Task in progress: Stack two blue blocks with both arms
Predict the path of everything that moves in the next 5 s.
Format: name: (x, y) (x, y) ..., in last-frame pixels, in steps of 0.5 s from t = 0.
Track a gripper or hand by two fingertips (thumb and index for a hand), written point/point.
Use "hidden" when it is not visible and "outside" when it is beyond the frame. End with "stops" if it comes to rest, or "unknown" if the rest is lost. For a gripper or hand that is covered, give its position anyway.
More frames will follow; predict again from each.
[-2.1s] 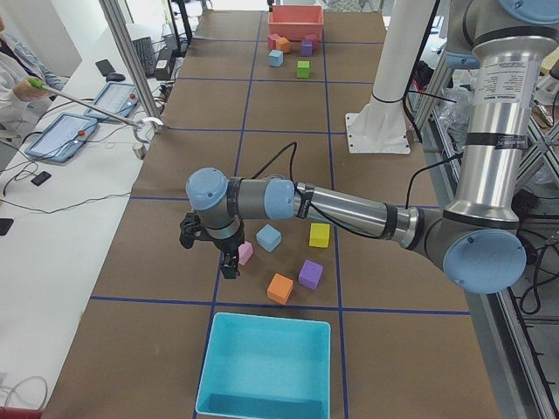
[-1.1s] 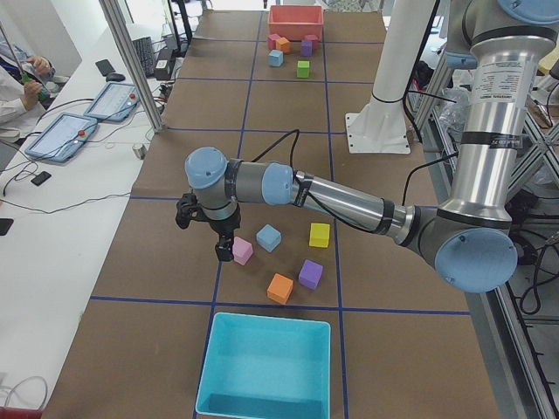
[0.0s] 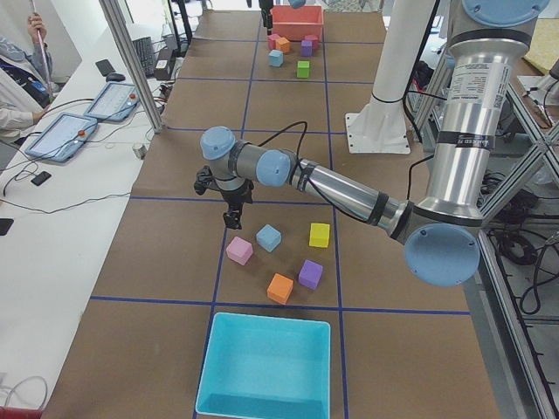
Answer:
hand on the right: (32, 17)/(37, 21) (36, 14)/(40, 19) (40, 13)/(44, 18) (43, 13)/(47, 18) stops
robot's right gripper: (269, 35)/(266, 27) (268, 43)/(262, 35) (273, 51)/(263, 44) (278, 53)/(266, 47) (280, 55)/(268, 50) (279, 56)/(267, 51) stops

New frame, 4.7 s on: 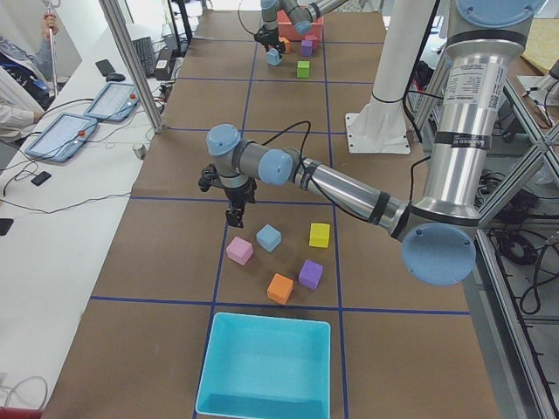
light blue block: (274, 57) (275, 58) (274, 58) (269, 55) (266, 54) (271, 65) (274, 75) (275, 82) (276, 90) (276, 97) (276, 104)
robot's left gripper: (241, 227)/(252, 204) (241, 227)/(252, 205) (241, 228)/(252, 206) (241, 235)/(255, 214) (246, 238)/(259, 219) (253, 241)/(264, 221) (258, 242)/(268, 221) (261, 238)/(273, 219) (260, 240)/(272, 221) stops
robot's right gripper: (280, 58)/(269, 53) (281, 60)/(270, 56) (278, 61)/(271, 58) (273, 59)/(266, 55) (271, 57)/(264, 53) (274, 69)/(269, 65) (278, 82)/(275, 77) (280, 90)/(278, 84) (277, 96)/(276, 90) (277, 104)/(276, 97) (276, 111)/(276, 104)

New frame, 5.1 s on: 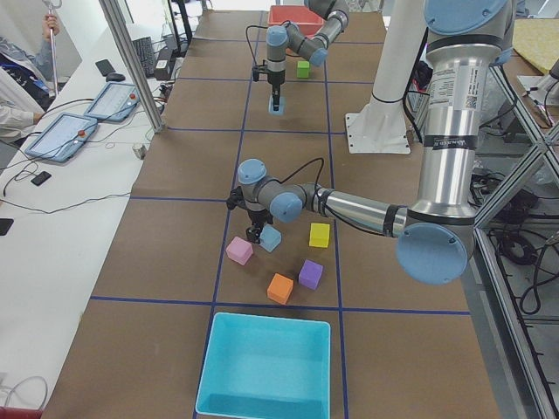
light blue block: (268, 237) (269, 235) (270, 232) (270, 227) (269, 215) (261, 191) (253, 166) (250, 140) (253, 126) (256, 121) (259, 116)
light blue block: (276, 106) (272, 111) (267, 116) (263, 121) (262, 124) stops
robot's left gripper: (258, 242)/(270, 225) (261, 241)/(270, 226) (262, 238)/(269, 226) (262, 226)/(270, 213) (261, 216)/(268, 204) (258, 212)/(265, 200) (246, 174)/(250, 163) (243, 141)/(243, 130) (248, 125)/(248, 114) (251, 122)/(251, 112) (255, 118)/(254, 109)
robot's right gripper: (276, 111)/(276, 105) (274, 114)/(274, 107) (267, 121)/(268, 114) (263, 126)/(263, 119) (262, 129)/(263, 121) (261, 127)/(261, 116) (254, 109)/(254, 99) (247, 87)/(246, 78) (246, 80)/(244, 70) stops

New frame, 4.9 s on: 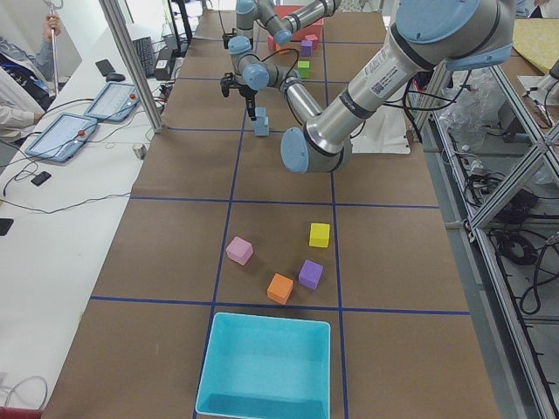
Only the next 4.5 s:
robot's left gripper: (254, 119)/(254, 109) (256, 117)/(254, 108) (256, 118)/(255, 108) (256, 119)/(255, 109) (256, 119)/(255, 107) (249, 115)/(249, 100) (220, 129)/(227, 112) (194, 167)/(208, 148) (205, 236)/(221, 212) (230, 280)/(243, 252)
robot's right gripper: (246, 77)/(244, 68) (247, 77)/(245, 68) (247, 77)/(245, 68) (247, 77)/(245, 68) (247, 77)/(245, 68) (242, 68)/(241, 59) (241, 41)/(241, 33) (259, 22)/(258, 14) (271, 13)/(273, 6) (278, 13)/(280, 6)

